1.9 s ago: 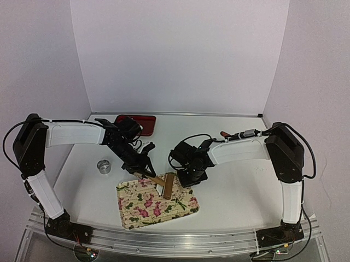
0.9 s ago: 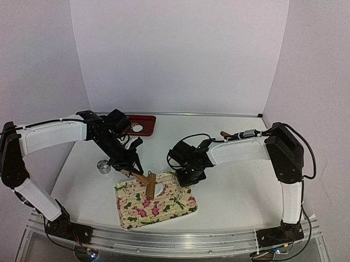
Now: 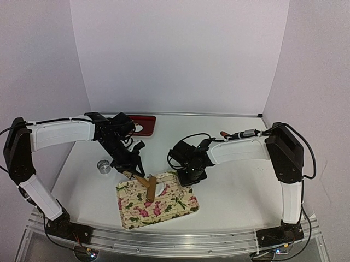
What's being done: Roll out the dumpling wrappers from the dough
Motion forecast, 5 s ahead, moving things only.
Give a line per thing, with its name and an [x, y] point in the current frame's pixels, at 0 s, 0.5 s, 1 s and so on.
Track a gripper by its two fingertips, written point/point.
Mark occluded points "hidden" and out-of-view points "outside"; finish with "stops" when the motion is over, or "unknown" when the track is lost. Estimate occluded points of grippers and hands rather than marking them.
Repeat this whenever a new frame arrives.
wooden dough roller: [145, 185] [151, 186] [157, 187] [165, 189] [165, 192] [149, 184] [148, 184] [147, 184] [149, 186] [153, 187] [156, 189]
white dough piece: [157, 189] [162, 190] [166, 190] [168, 191] [163, 190] [157, 190] stops
left gripper: [144, 176]/[133, 176] [147, 176]/[137, 177] [151, 177]/[141, 178] [156, 181]/[146, 181] [157, 184]/[147, 184] [144, 175]/[134, 175] [144, 175]/[134, 175] [144, 175]/[133, 175] [146, 177]/[135, 177] [147, 179]/[137, 179] [149, 181]/[139, 181]

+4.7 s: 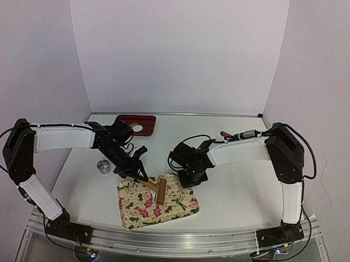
wooden dough roller: [154, 188] [157, 189] [159, 191] [149, 187] [140, 183] [142, 185] [146, 185] [148, 187] [151, 187] [161, 190] [149, 185]
left gripper: [148, 180]/[137, 180] [150, 182]/[140, 182] [151, 184]/[141, 184] [144, 178]/[134, 178] [137, 174]/[127, 174] [139, 175]/[129, 175] [141, 177]/[130, 177] [141, 179]/[131, 179] [144, 180]/[134, 180] [153, 183]/[143, 183] [144, 177]/[134, 177]

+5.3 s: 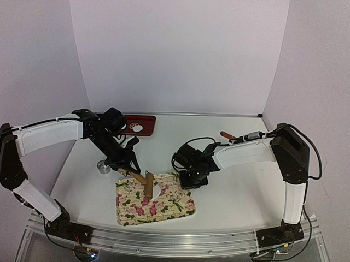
wooden dough roller: [142, 182] [140, 187] [148, 188] [147, 188] [145, 189] [139, 190] [139, 190] [147, 190] [157, 192] [160, 192] [154, 191]
white dough piece: [153, 192] [153, 192] [154, 192] [153, 192] [152, 192] [151, 193] [152, 193] [159, 194] [164, 195] [165, 195] [162, 195]
left gripper: [139, 173]/[129, 173] [138, 178]/[128, 178] [142, 179]/[132, 179] [141, 180]/[131, 180] [138, 181]/[128, 181] [133, 182]/[123, 182] [133, 182]/[123, 182] [140, 182]/[130, 182] [148, 184]/[138, 184] [152, 185]/[142, 186] [148, 184]/[138, 184]

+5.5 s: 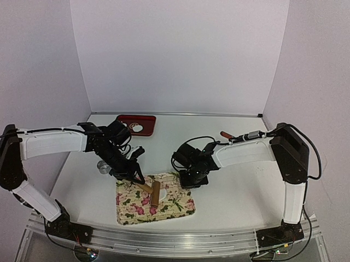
wooden dough roller: [148, 191] [139, 191] [140, 190] [145, 187] [148, 190] [150, 191] [154, 192] [160, 192] [166, 193] [173, 195] [164, 194]
white dough piece: [159, 194] [159, 195] [161, 195] [161, 195] [162, 195] [163, 196] [166, 196] [170, 196] [173, 196] [170, 196] [161, 196]
left gripper: [144, 183]/[133, 183] [137, 184]/[127, 184] [139, 182]/[128, 182] [142, 179]/[132, 179] [144, 181]/[134, 181] [145, 183]/[135, 183] [149, 184]/[139, 184] [155, 184]/[144, 184] [160, 185]/[150, 185] [166, 188]/[155, 188] [157, 187]/[147, 187]

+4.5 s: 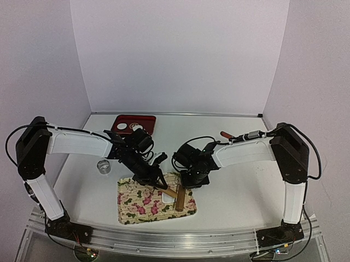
wooden dough roller: [173, 195] [164, 194] [149, 192] [156, 192] [163, 193] [162, 193] [159, 193] [156, 193] [149, 193] [152, 193] [162, 192]
white dough piece: [170, 196] [160, 196] [161, 195] [166, 196] [170, 196] [169, 196] [168, 196] [166, 195] [159, 194] [161, 194] [171, 195]
left gripper: [166, 188]/[156, 188] [156, 187]/[146, 187] [141, 185]/[131, 186] [148, 185]/[138, 185] [155, 185]/[145, 186] [154, 186]/[144, 186] [151, 186]/[141, 186] [148, 186]/[138, 187] [141, 186]/[132, 187] [144, 186]/[134, 186] [154, 186]/[144, 186]

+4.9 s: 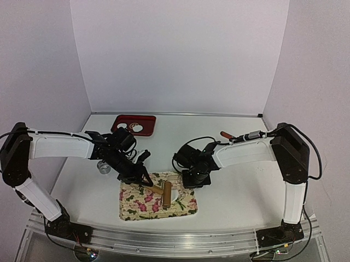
wooden dough roller: [160, 192] [167, 193] [172, 193] [175, 192] [177, 192] [173, 193] [167, 192] [154, 190] [153, 190] [151, 190] [147, 191]
white dough piece: [170, 195] [173, 195] [176, 195] [178, 195] [180, 195] [177, 195] [173, 194] [167, 191] [166, 190] [161, 189] [154, 189]
left gripper: [152, 186]/[142, 186] [159, 186]/[149, 187] [163, 187]/[153, 187] [167, 186]/[157, 186] [169, 186]/[159, 186] [165, 187]/[155, 188] [159, 187]/[149, 187] [147, 184]/[137, 184] [146, 184]/[136, 184] [144, 184]/[134, 184] [141, 184]/[131, 185]

